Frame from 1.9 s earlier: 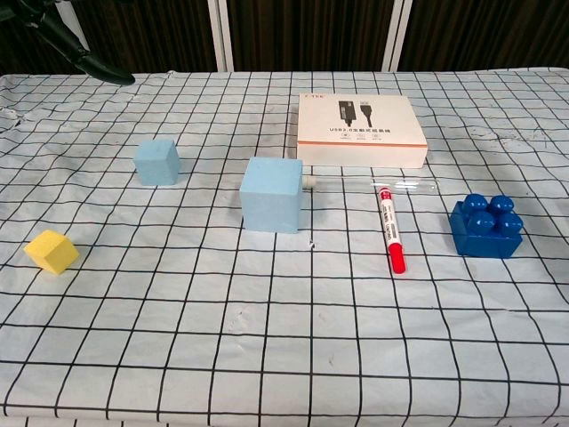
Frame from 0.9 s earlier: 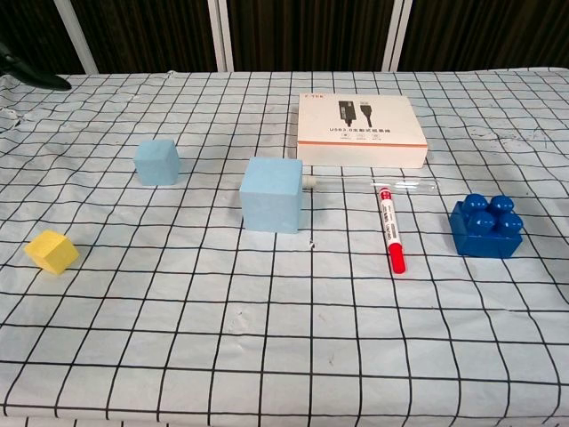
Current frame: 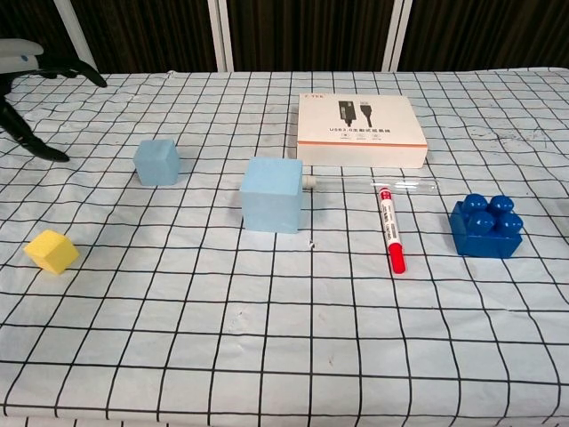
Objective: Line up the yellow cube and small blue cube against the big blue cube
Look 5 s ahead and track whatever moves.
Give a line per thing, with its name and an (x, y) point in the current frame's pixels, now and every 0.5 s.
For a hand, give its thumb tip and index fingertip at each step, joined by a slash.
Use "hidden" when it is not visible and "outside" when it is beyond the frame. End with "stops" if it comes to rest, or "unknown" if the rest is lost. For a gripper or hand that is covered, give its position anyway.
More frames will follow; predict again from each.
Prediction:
small light blue cube: (157, 163) (157, 163) (157, 163) (157, 163) (160, 158) (180, 158) (209, 173) (218, 186) (225, 191) (230, 192) (231, 193)
robot hand: (68, 159)/(105, 85) (132, 161)/(155, 110) (147, 168)/(164, 130) (146, 169)/(160, 138) (149, 165)/(161, 137) (168, 164)/(183, 135) (196, 178)/(214, 149) (207, 192)/(224, 163) (215, 195)/(230, 167) (221, 197)/(235, 169) (223, 199)/(238, 167)

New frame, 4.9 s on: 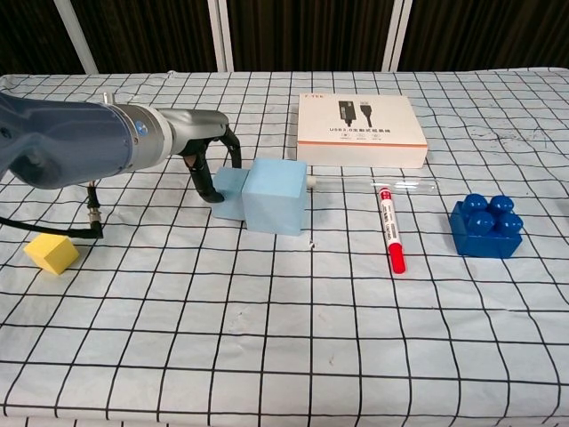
yellow cube: (52, 252) (52, 252) (52, 252) (52, 252) (52, 252) (52, 252) (53, 252) (54, 237) (91, 178) (153, 181) (193, 187)
robot hand: (223, 198)/(237, 170) (222, 200)/(241, 156) (188, 196)/(216, 146) (100, 209)/(142, 162) (27, 249)/(81, 202) (16, 263)/(64, 225) (33, 260)/(68, 235) (40, 245)/(66, 222) (80, 185)/(100, 162) (145, 187)/(160, 165) (188, 193)/(199, 171)

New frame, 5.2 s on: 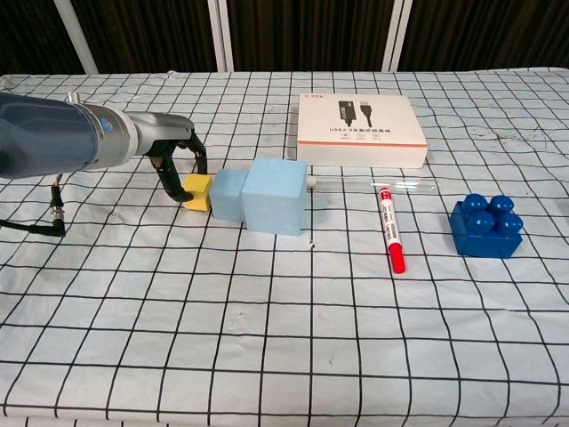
robot hand: (192, 197)/(203, 176) (198, 200)/(209, 178) (200, 202)/(217, 169) (150, 210)/(175, 176) (138, 224)/(166, 190) (156, 230)/(183, 197) (164, 231)/(191, 196) (168, 231)/(194, 195) (129, 203)/(161, 160) (57, 166)/(102, 93) outside

